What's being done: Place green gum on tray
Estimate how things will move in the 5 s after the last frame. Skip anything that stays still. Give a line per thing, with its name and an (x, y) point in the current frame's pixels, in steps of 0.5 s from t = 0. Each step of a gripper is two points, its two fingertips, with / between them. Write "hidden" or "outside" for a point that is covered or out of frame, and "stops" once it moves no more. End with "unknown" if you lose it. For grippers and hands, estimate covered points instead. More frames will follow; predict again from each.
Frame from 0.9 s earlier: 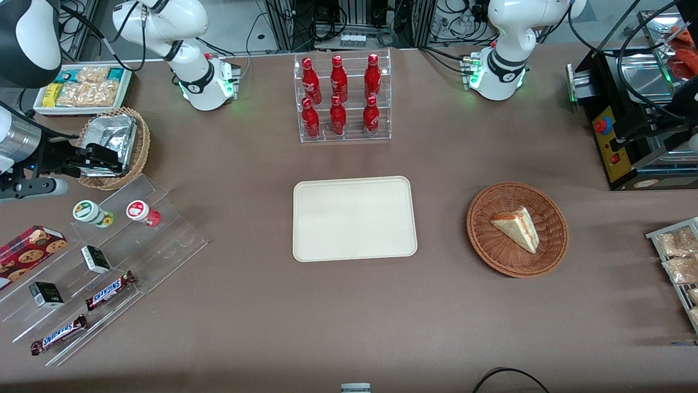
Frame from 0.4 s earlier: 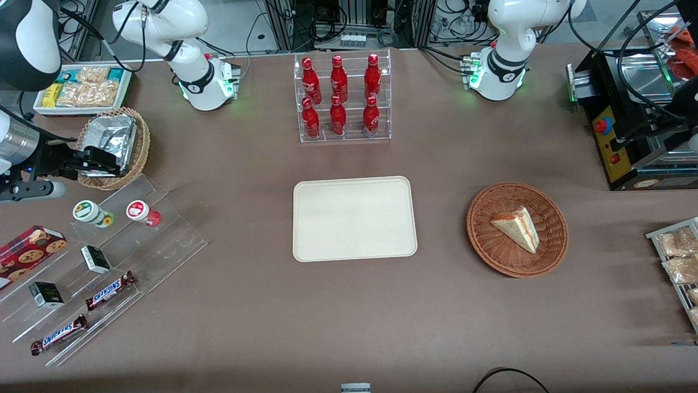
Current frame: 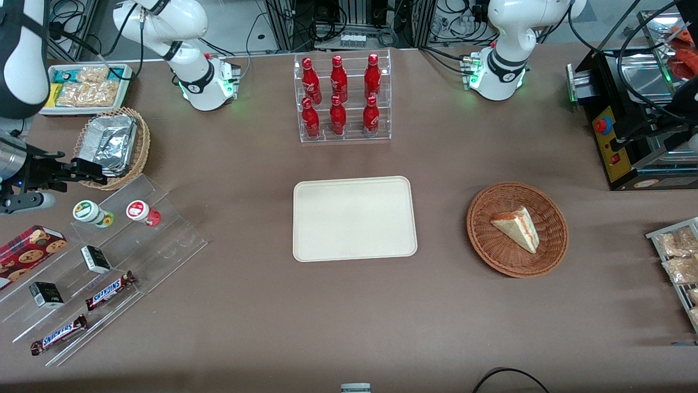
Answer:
green gum canister: (93, 214) (93, 214) (93, 214) (93, 214) (93, 214) (106, 213) (155, 209) (197, 205) hidden hidden hidden
gripper: (68, 188)/(105, 181) (63, 209)/(95, 190) (62, 220)/(92, 197) (68, 225)/(96, 202) (80, 223)/(97, 209) (84, 218)/(102, 205) (139, 214)/(158, 203) (213, 204)/(234, 199) (285, 207)/(305, 206) (327, 211)/(346, 213) (336, 213)/(353, 216)

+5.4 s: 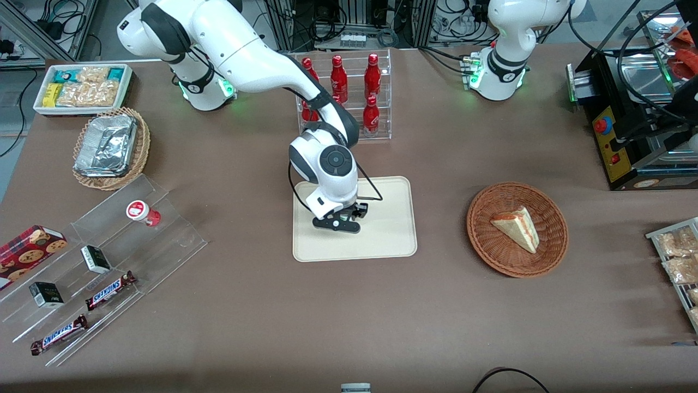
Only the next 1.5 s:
gripper: (336, 216)/(353, 218) (329, 218)/(357, 220) (318, 214)/(349, 215) (253, 221)/(288, 216)

